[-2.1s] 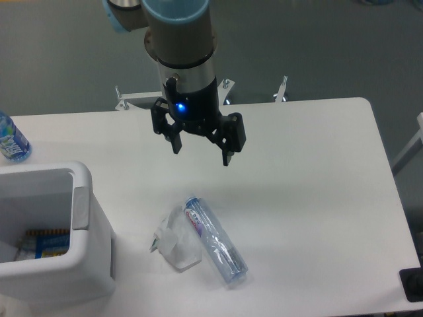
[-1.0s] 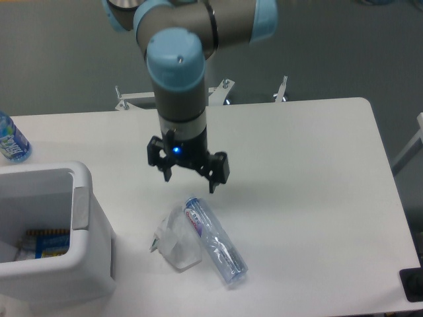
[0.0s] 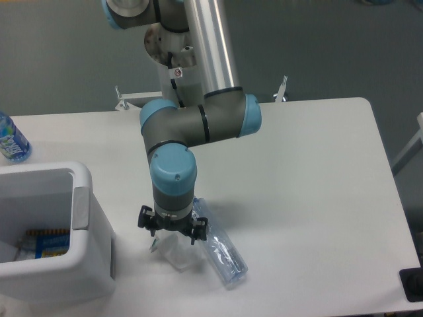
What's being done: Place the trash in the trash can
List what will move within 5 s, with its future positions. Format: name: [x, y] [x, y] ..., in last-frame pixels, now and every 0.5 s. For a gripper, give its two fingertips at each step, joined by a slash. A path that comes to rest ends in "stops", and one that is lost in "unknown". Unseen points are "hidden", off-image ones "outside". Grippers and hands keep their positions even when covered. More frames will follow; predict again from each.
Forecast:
crumpled white wrapper: [176, 240] [176, 241] [173, 240] [170, 240] [173, 244] [176, 248] [118, 236] [59, 225] [38, 226] [48, 238] [55, 246]
gripper: [192, 241]/[156, 234] [185, 246]/[166, 243] [172, 247]/[171, 247] [156, 243]/[156, 243] [165, 256]/[163, 256] [184, 241]/[183, 241] [147, 203]/[146, 202] [45, 199]/[43, 198] [24, 212]/[3, 204] [53, 216]/[0, 196] [177, 213]/[120, 216]

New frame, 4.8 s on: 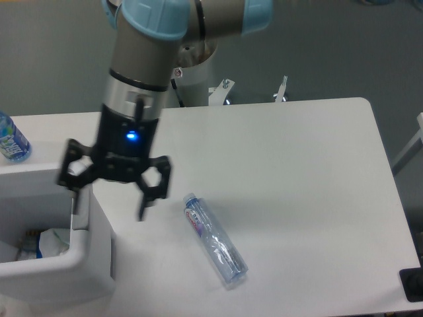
clear empty plastic bottle: [215, 241] [215, 241] [215, 241] [215, 241] [215, 241] [215, 241] [215, 241] [222, 238] [223, 238] [219, 238] [205, 233]
gripper: [131, 218]/[73, 209] [233, 223]/[184, 235] [263, 256]/[223, 268] [258, 262]/[221, 273] [256, 259]/[221, 270] [250, 262]/[215, 273] [254, 263]/[221, 275] [247, 266]/[223, 274] [248, 268]/[225, 276] [249, 269]/[226, 277] [246, 271]/[220, 277]

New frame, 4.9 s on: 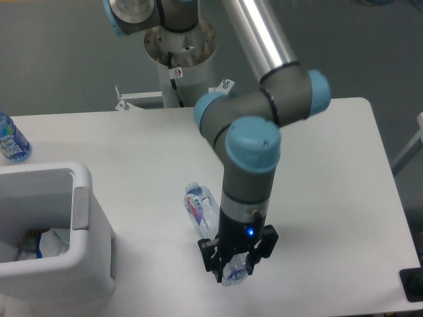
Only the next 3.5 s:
clear empty plastic bottle: [215, 234] [173, 227] [131, 220] [89, 213] [24, 228] [15, 241] [44, 249] [44, 249]
gripper: [245, 271]/[219, 277] [252, 257]/[221, 261] [197, 240]/[158, 239] [108, 242]/[64, 234] [36, 258]/outside [21, 272]/outside [57, 264]/outside [211, 228]/[152, 241]

